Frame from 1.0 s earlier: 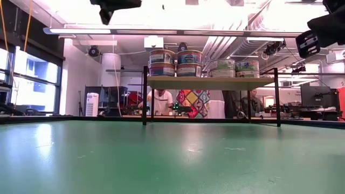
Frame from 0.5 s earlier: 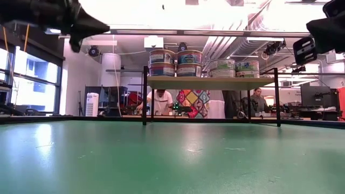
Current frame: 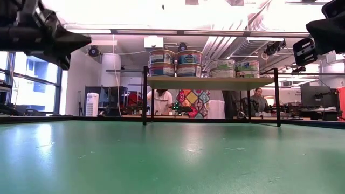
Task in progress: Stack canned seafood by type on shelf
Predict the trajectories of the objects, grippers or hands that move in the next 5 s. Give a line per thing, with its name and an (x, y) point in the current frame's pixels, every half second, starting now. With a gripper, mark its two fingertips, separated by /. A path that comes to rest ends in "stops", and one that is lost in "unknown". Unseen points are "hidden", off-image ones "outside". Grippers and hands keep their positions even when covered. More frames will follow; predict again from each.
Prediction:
robot's left gripper: (92, 40)/(92, 40) (87, 45)/(87, 45) stops
robot's right gripper: (310, 26)/(309, 27) (287, 35)/(287, 35) (276, 46)/(276, 46) (269, 64)/(269, 64) (269, 65)/(268, 65) (271, 49)/(271, 50) stops

